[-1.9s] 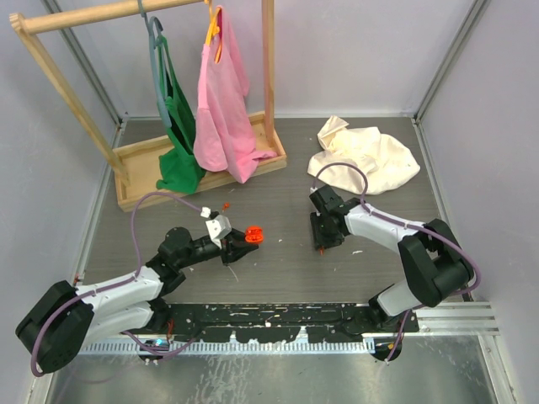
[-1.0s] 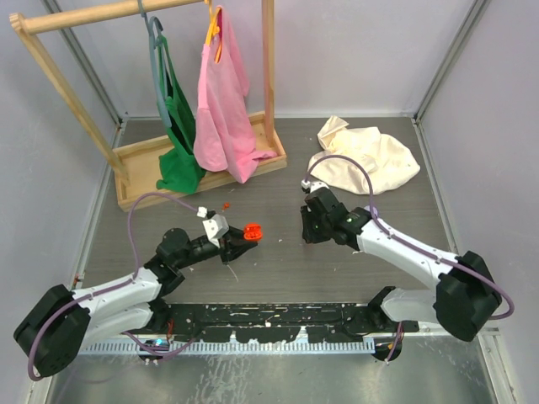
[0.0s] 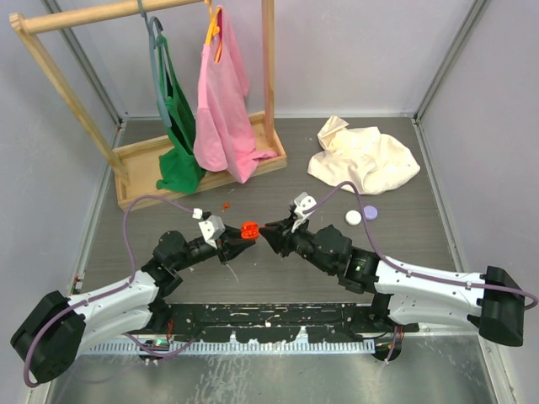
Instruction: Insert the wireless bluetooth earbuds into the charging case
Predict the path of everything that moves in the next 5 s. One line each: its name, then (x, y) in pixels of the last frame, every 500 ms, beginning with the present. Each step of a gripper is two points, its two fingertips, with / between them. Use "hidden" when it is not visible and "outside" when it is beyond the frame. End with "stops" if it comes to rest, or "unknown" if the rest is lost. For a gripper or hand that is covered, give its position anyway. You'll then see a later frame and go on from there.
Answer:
orange earbud: (262, 226) (254, 226) (252, 227) (250, 229) (250, 231) (251, 231) (253, 233) (255, 236) (259, 234) stops
robot's left gripper: (251, 233)/(254, 239) (251, 233)/(254, 239) (251, 233)/(254, 239) (251, 233)/(254, 239) (251, 233)/(254, 238) (251, 233)/(254, 239) (252, 234)/(254, 240) (255, 236)/(257, 242) (260, 236)/(261, 242) stops
robot's right gripper: (260, 229)/(265, 225) (253, 227)/(258, 223) (251, 228)/(256, 224) (249, 230)/(254, 226) (247, 236)/(264, 221) (251, 232)/(276, 212) (262, 234)/(277, 212) (267, 246)/(271, 226) (264, 244)/(265, 231) (264, 244)/(265, 235) (264, 244)/(264, 235)

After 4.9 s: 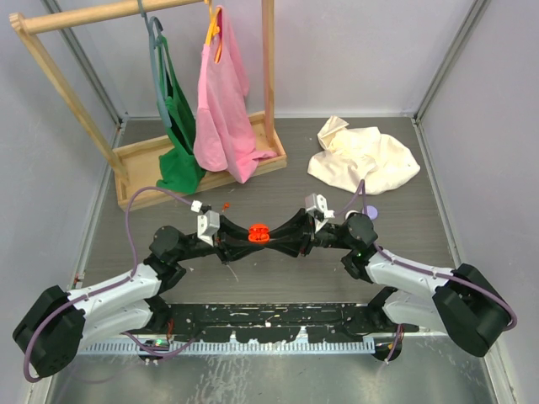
orange charging case: (259, 233) (259, 234) (260, 235) (261, 235) (262, 235) (264, 234) (266, 231) (273, 227) (285, 222) stops
orange earbud: (261, 235) (262, 236) (263, 236) (264, 237) (265, 237) (266, 235) (268, 233) (276, 229) (287, 224) stops
robot's left gripper: (263, 238)/(264, 244) (264, 239)/(265, 246) (263, 238)/(264, 246) (260, 238)/(262, 246) (261, 239)/(261, 246) (262, 239)/(263, 245) (261, 237)/(263, 248) (244, 226)/(257, 247) (220, 217)/(243, 224) (214, 213)/(230, 214) (218, 209)/(231, 209)
robot's right gripper: (264, 244)/(264, 236) (264, 244)/(264, 236) (265, 243)/(265, 236) (266, 243)/(266, 236) (267, 244)/(267, 236) (265, 245)/(265, 235) (266, 244)/(266, 236) (274, 238)/(276, 230) (285, 231)/(289, 225) stops

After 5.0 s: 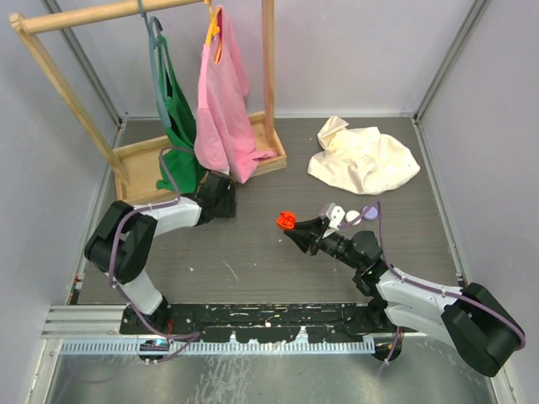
orange earbud: hidden hidden hidden hidden (227, 257) (228, 256) (229, 253) (230, 249) hidden hidden (268, 213)
robot's left gripper: (218, 209)/(231, 209) (223, 206)/(228, 206) (225, 226)/(229, 227) (229, 251)/(234, 251) (222, 253)/(234, 255) (225, 253)/(236, 255) (227, 255)/(233, 256) (229, 252)/(233, 253) (233, 234)/(237, 235) (248, 223)/(251, 224) (267, 213)/(270, 215)

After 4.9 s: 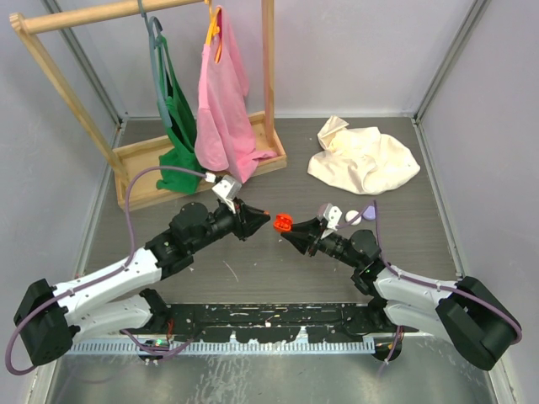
orange earbud: (267, 213) (279, 216) (281, 219) (282, 221) (281, 222) (281, 224) (282, 223) (282, 223) (281, 225) (281, 226) (278, 231)
robot's left gripper: (265, 213)/(268, 215) (278, 215)/(280, 218) (281, 220)/(284, 223) (280, 221)/(283, 224) (280, 223)/(283, 226) (278, 223)/(283, 230) (268, 215)/(282, 229) (266, 215)/(283, 230) (260, 215)/(278, 226) (254, 212)/(272, 220) (261, 218)/(276, 225)

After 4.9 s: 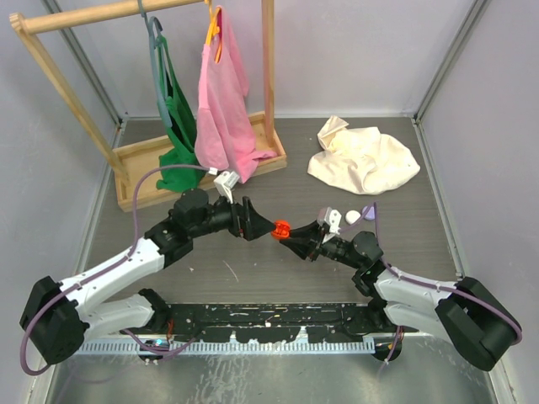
orange charging case: (280, 230) (279, 233) (277, 235) (276, 233) (278, 230) (302, 228) (330, 224) (336, 223) stops
robot's left gripper: (259, 218)/(275, 225) (272, 227)/(284, 232) (280, 225)/(286, 229) (270, 225)/(279, 231) (208, 219)/(235, 225) (159, 222)/(192, 222) (147, 224)/(179, 219) (147, 224)/(179, 219) (147, 224)/(178, 218) (136, 229)/(166, 225) (137, 238)/(166, 233)
robot's right gripper: (280, 238)/(283, 232) (279, 242)/(281, 235) (278, 242)/(280, 235) (277, 241)/(279, 234) (277, 236)/(280, 231) (300, 235)/(305, 234) (328, 229)/(333, 231) (334, 223)/(346, 231) (338, 216)/(360, 228) (362, 203)/(391, 210) (367, 208)/(398, 212)

